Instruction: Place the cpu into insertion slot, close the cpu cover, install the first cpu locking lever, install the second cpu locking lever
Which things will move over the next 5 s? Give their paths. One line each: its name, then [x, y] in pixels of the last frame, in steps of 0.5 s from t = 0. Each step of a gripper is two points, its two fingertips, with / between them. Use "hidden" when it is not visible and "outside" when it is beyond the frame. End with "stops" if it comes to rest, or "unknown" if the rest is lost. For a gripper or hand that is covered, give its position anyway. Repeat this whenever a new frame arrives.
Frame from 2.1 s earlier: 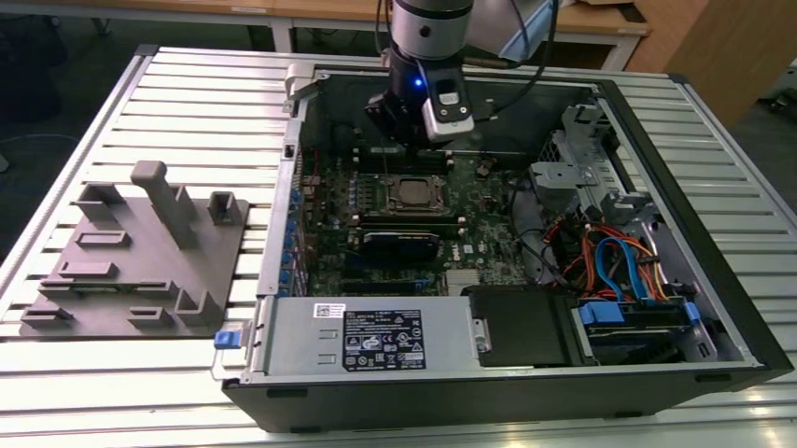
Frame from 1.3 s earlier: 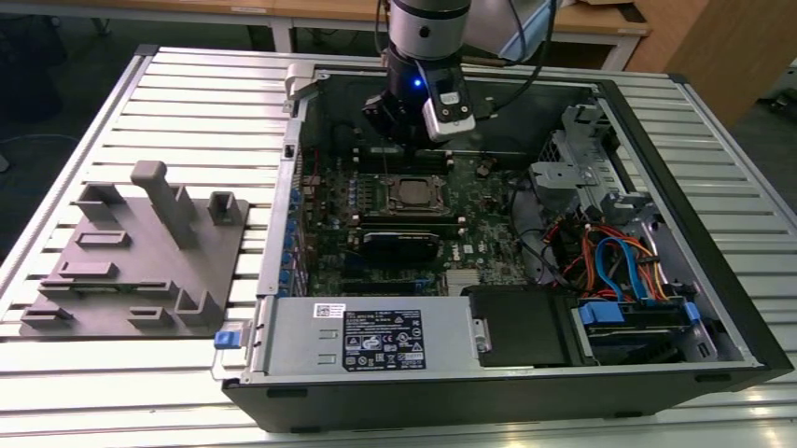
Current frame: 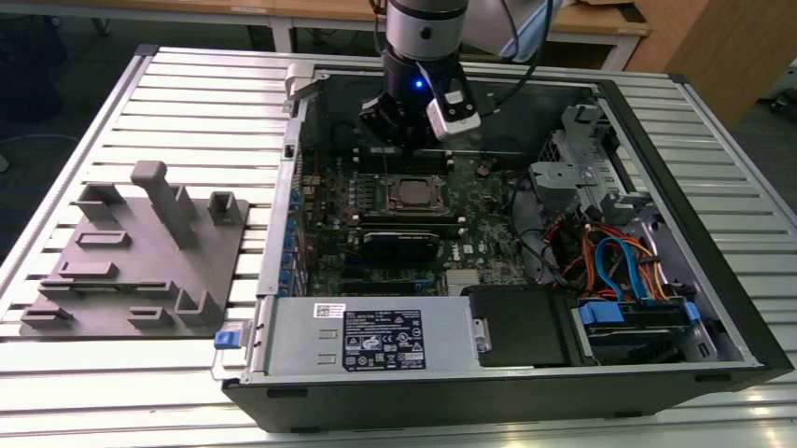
gripper: [404, 174]/[404, 174] [399, 174]/[399, 174] [394, 174]/[394, 174] [391, 174]/[391, 174] [390, 174]/[390, 174] [387, 174]/[386, 174] [382, 174]/[381, 174] [378, 175]/[377, 175] stops

